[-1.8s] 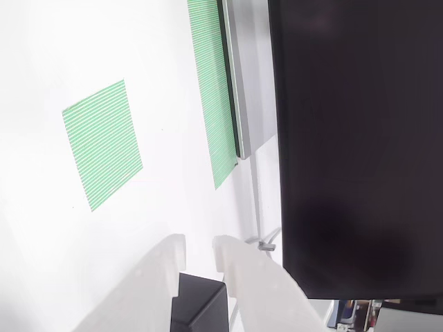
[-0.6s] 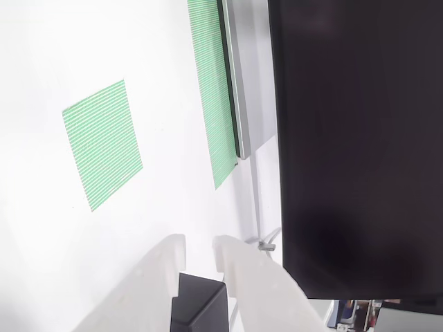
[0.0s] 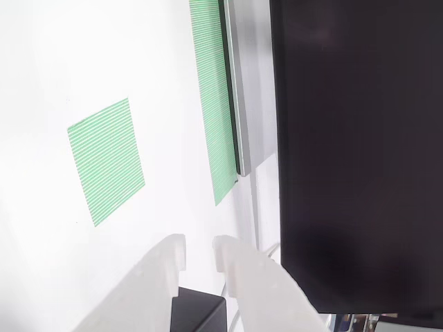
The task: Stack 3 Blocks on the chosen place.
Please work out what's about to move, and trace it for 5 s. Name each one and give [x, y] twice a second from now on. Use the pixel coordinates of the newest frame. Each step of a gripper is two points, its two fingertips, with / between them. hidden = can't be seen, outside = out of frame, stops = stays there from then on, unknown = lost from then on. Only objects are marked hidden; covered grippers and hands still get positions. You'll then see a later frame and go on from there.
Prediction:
black cube with bevelled edges: hidden [0, 278] [58, 199] [150, 129] [226, 139] [281, 153] [289, 194] [274, 228] [271, 228] [268, 221] [268, 221]
black cube with a seam: hidden [64, 325] [118, 311] [179, 307] [204, 324] [225, 331] hidden hidden hidden hidden hidden
smooth black cube with rounded edges: [173, 331] [148, 263] [228, 257] [322, 286] [340, 316] [350, 331] hidden hidden hidden hidden hidden
white two-finger gripper: [181, 235]/[217, 237] [181, 235]/[217, 237] [181, 235]/[219, 236] [181, 235]/[222, 236] [181, 235]/[262, 232] [181, 234]/[352, 231] [181, 234]/[398, 235] [181, 234]/[395, 235] [178, 234]/[377, 232] [176, 234]/[366, 231] [176, 234]/[366, 231]

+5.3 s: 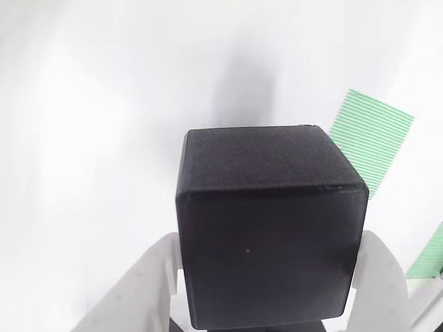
black cube with bevelled edges: [268, 221] [268, 221] [268, 221] [271, 218] [274, 215] [276, 213] [271, 212] [266, 212] [276, 196] [347, 121] [442, 52]
smooth black cube with rounded edges: [246, 331] [226, 331] [228, 331] hidden hidden hidden hidden hidden hidden hidden [337, 201]
white two-finger gripper: [176, 234]/[366, 231] [176, 234]/[366, 231] [176, 234]/[366, 231] [177, 234]/[379, 233] [179, 234]/[392, 235] [180, 234]/[398, 236] [179, 234]/[379, 234] [179, 234]/[361, 231] [179, 234]/[345, 230] [180, 234]/[344, 230] [181, 234]/[361, 231]

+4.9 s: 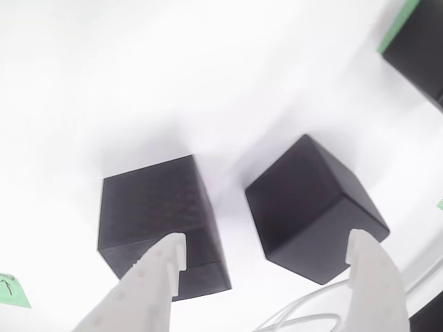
black cube with bevelled edges: [442, 52] hidden hidden hidden hidden hidden hidden hidden hidden [399, 82] [292, 115]
black cube with a seam: [163, 228] [260, 188] [311, 198] [325, 190] [330, 184] [301, 186] [285, 198] [281, 219] [270, 224] stops
smooth black cube with rounded edges: [315, 209] [412, 181] [442, 194] [442, 176] [442, 165] [438, 175] [439, 190] [442, 207] [395, 210] [301, 231] [242, 288]
white two-finger gripper: [181, 234]/[354, 230] [181, 234]/[382, 233] [181, 234]/[383, 233] [181, 234]/[385, 233] [181, 234]/[386, 233] [181, 234]/[386, 233] [181, 234]/[387, 233] [178, 234]/[382, 233] [173, 233]/[372, 233] stops

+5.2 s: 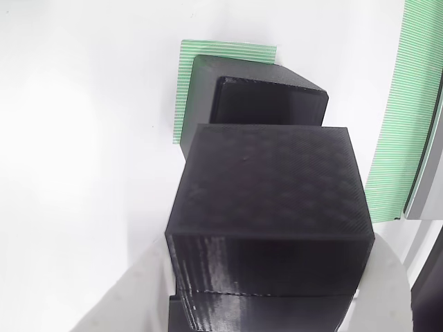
black cube with bevelled edges: [249, 128] [237, 155] [244, 149] [251, 147] [257, 147] [264, 152] [258, 153] [234, 145] hidden hidden hidden
black cube with a seam: [270, 223] [270, 223] [270, 223] [270, 224] [271, 229] [274, 235] [271, 233] [264, 227] hidden hidden hidden
smooth black cube with rounded edges: [218, 311] [211, 329] [216, 325] [222, 325] [226, 326] [228, 329] [218, 325] [190, 315] [231, 265] [272, 215] [314, 165]
white two-finger gripper: [173, 233]/[372, 233] [173, 233]/[372, 233] [173, 233]/[372, 233] [173, 233]/[372, 233] [174, 233]/[373, 233] [177, 234]/[378, 233] [179, 234]/[380, 233] [180, 234]/[378, 233] [180, 234]/[390, 235] [180, 234]/[403, 237] [181, 234]/[415, 239]

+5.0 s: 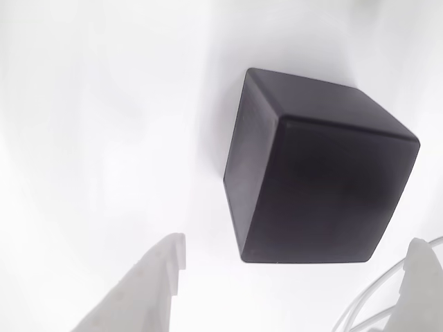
black cube with a seam: hidden hidden hidden hidden [429, 0] hidden [263, 0] [265, 3] [272, 31] [285, 36] [300, 37]
smooth black cube with rounded edges: [314, 165] [295, 184] [277, 204] [267, 216] stops
white two-finger gripper: [181, 234]/[415, 239] [178, 234]/[396, 236] [175, 233]/[377, 233] [173, 233]/[365, 232] stops

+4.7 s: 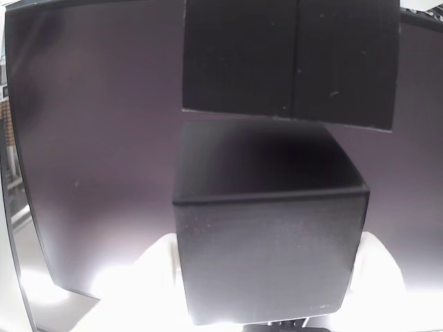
black cube with bevelled edges: hidden hidden hidden hidden hidden hidden hidden [62, 147] [135, 140] [135, 152] [140, 169]
black cube with a seam: [291, 35] [306, 38] [320, 36] [326, 35] [249, 54] [116, 85] [33, 120] [149, 168] [228, 166] [227, 178] [230, 197]
smooth black cube with rounded edges: [267, 216] [269, 214] [276, 195] [289, 182] [245, 176] [163, 175] [125, 179] [267, 201] [347, 202] [343, 216] [344, 234]
white two-finger gripper: [173, 233]/[365, 232] [174, 234]/[367, 232] [179, 234]/[370, 232] [180, 234]/[383, 234] [181, 235]/[346, 235] [181, 235]/[274, 236] [181, 235]/[217, 237] stops

